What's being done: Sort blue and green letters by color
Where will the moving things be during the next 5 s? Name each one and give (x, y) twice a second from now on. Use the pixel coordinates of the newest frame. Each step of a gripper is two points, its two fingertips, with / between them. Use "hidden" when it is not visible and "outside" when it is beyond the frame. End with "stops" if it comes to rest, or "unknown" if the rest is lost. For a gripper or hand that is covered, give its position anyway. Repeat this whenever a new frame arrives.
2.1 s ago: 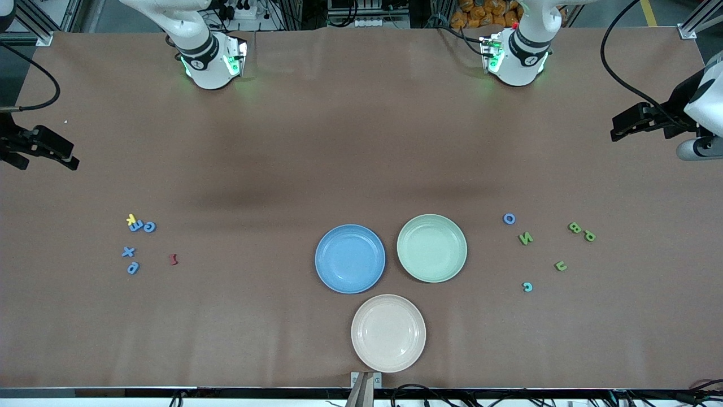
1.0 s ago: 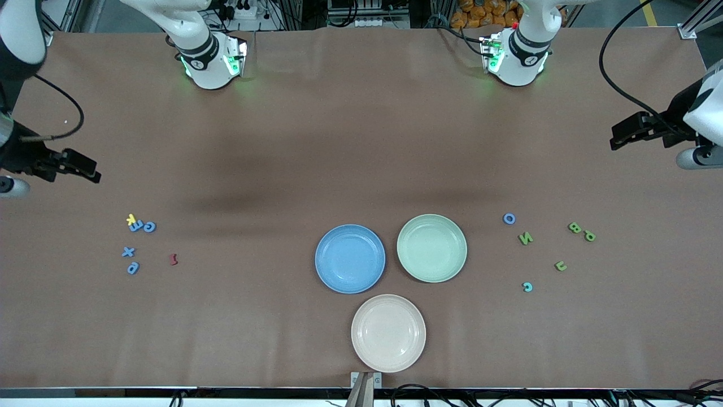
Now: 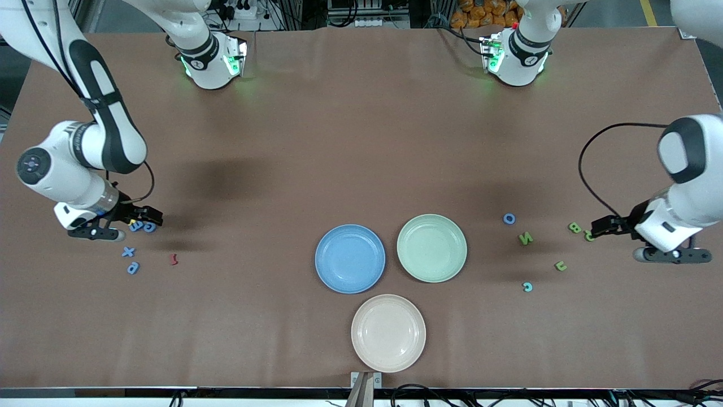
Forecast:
green letter N: (525, 239) (525, 239) (525, 239) hidden hidden hidden hidden hidden hidden hidden (464, 243)
robot's left gripper: (594, 235)/(630, 236) (579, 237)/(611, 238) (577, 240)/(608, 239) (524, 246)/(553, 241) (509, 249)/(537, 242) (512, 248)/(538, 237) (513, 245)/(536, 231) (516, 242)/(530, 234) (520, 242)/(528, 237) (507, 248)/(516, 244) (452, 241)/(461, 237)
robot's right gripper: (130, 220)/(159, 222) (145, 225)/(172, 227) (138, 225)/(165, 226) (135, 225)/(162, 226) (147, 232)/(174, 233) (135, 234)/(163, 236) (135, 231)/(161, 233) (138, 231)/(162, 233) (145, 233)/(155, 234) (152, 234)/(162, 235) (194, 246)/(203, 249)

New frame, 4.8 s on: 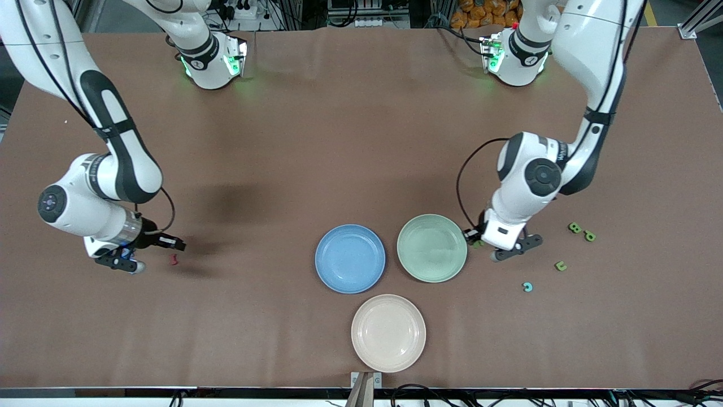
blue letter G: hidden hidden (300, 249) (347, 257) stops
green letter N: (474, 242) (444, 245) (428, 246) stops
robot's left gripper: (470, 242)/(480, 238) (429, 242)/(439, 237) (437, 251)/(466, 244) (496, 259)/(528, 266) (552, 253)/(580, 273) (562, 248)/(587, 271) (555, 250)/(578, 272) (551, 253)/(573, 272) (559, 263)/(566, 269) (554, 265)/(561, 271) (508, 257)/(516, 260)
robot's right gripper: (172, 245)/(182, 247) (238, 249)/(246, 253) (295, 249)/(302, 255) (319, 247)/(331, 262) (271, 261)/(287, 279) (197, 263)/(219, 274) (135, 261)/(163, 264) (111, 253)/(139, 253) (116, 250)/(144, 250) stops

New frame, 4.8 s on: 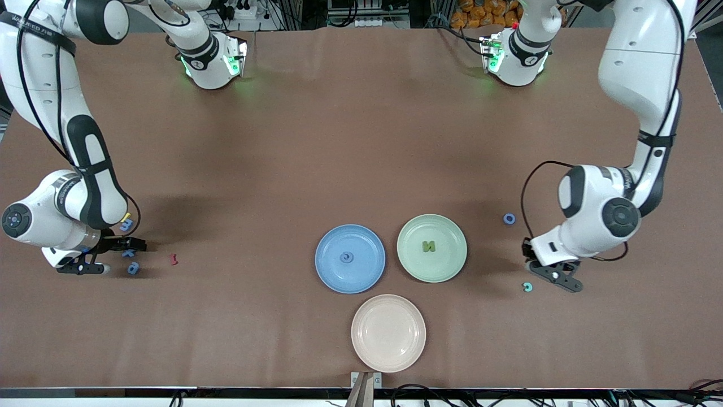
blue letter X: (128, 252) (128, 252) (128, 252) (128, 252) hidden hidden hidden hidden hidden (342, 240) (342, 240)
green letter u: hidden (470, 250) hidden (448, 246) stops
robot's left gripper: (528, 261)/(537, 265) (473, 249)/(482, 250) (449, 241)/(457, 240) (441, 245)/(464, 241) (461, 251)/(488, 239) (504, 260)/(525, 239) (558, 257)/(577, 234) (575, 249)/(591, 225) (568, 243)/(582, 221) stops
robot's right gripper: (116, 247)/(144, 247) (116, 247)/(143, 248) (115, 248)/(142, 250) (117, 248)/(141, 250) (123, 251)/(133, 252) (147, 259)/(156, 261) (225, 258)/(234, 264) (295, 242)/(303, 250) (326, 236)/(333, 245) (320, 231)/(336, 252) (239, 257)/(259, 276)

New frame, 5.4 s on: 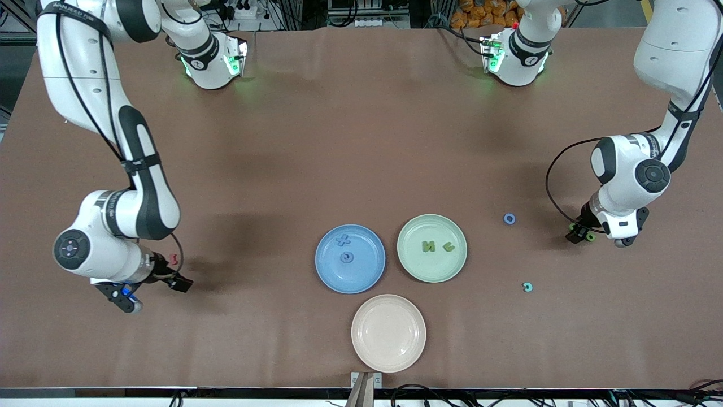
blue lowercase letter g: hidden hidden (133, 268) (133, 268) (133, 268) (133, 268) (134, 268) (135, 266) (145, 266) (185, 271) (248, 268)
green letter B: (574, 227) (572, 230) hidden hidden (457, 231) (429, 233) stops
robot's left gripper: (570, 238)/(580, 221) (572, 235)/(577, 229) (560, 239)/(566, 233) (510, 238)/(518, 235) (458, 234)/(467, 231) (430, 241)/(439, 237) (445, 249)/(473, 242) (501, 250)/(533, 251) (551, 245)/(582, 252) (579, 240)/(610, 246) (581, 233)/(611, 237)
robot's right gripper: (169, 266)/(191, 283) (139, 262)/(162, 277) (122, 265)/(146, 278) (119, 266)/(143, 279) (120, 265)/(144, 278) (124, 263)/(147, 275) (119, 263)/(143, 275) (126, 267)/(137, 272) (137, 268)/(144, 271) (181, 272)/(187, 277) (241, 266)/(246, 272)

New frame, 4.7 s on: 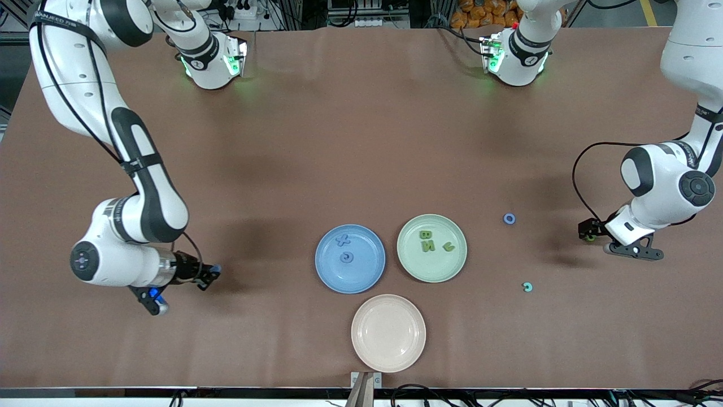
blue lowercase letter g: (215, 269) (275, 268) (317, 274) (352, 279) stops
green letter P: (590, 236) (590, 236) (587, 238) (585, 240) (576, 244) (537, 251) (487, 250) (451, 244) (440, 248) (434, 253) (432, 256)
robot's left gripper: (582, 237)/(613, 241) (577, 231)/(607, 235) (580, 233)/(595, 234) (586, 236)/(589, 236) (584, 239)/(587, 239) (539, 248)/(542, 248) (482, 246)/(485, 245) (445, 238)/(448, 237) (434, 243)/(452, 235) (466, 249)/(495, 240) (525, 256)/(557, 254)
robot's right gripper: (212, 269)/(217, 275) (272, 267)/(276, 274) (331, 263)/(334, 272) (323, 257)/(331, 285) (264, 258)/(281, 280) (196, 242)/(219, 257) (151, 224)/(177, 235) (122, 219)/(148, 226) (129, 227)/(155, 232) (132, 233)/(158, 237) (121, 232)/(148, 236)

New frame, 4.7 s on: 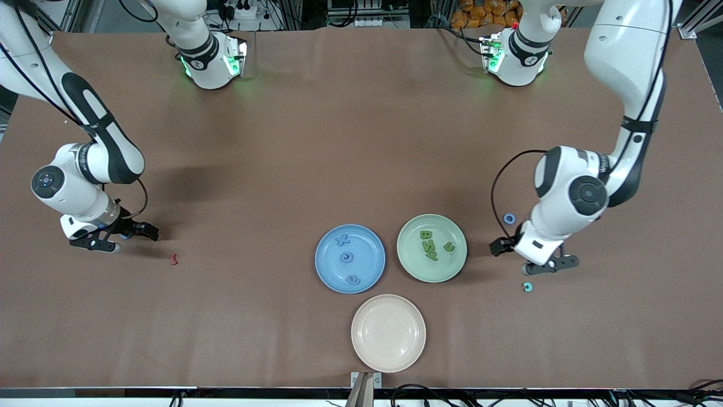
blue letter E: (125, 234) (125, 235) (124, 235) (124, 235) (122, 234) (122, 235) (127, 237) (158, 246) (223, 255) (291, 258) (360, 268)
robot's left gripper: (494, 253)/(525, 247) (547, 254)/(580, 253) (561, 235)/(596, 232) (587, 198)/(628, 194) (594, 156)/(640, 154) (600, 139)/(647, 137) (601, 137)/(648, 135) (598, 137)/(645, 136) (598, 139)/(646, 137) (598, 142)/(645, 141) (596, 146)/(643, 145)
robot's right gripper: (129, 234)/(155, 238) (113, 229)/(140, 235) (122, 224)/(144, 237) (125, 225)/(146, 237) (120, 227)/(141, 239) (124, 229)/(139, 236) (124, 232)/(131, 235) (155, 246)/(161, 249) (220, 253)/(225, 258) (291, 254)/(295, 261) (349, 253)/(353, 263)

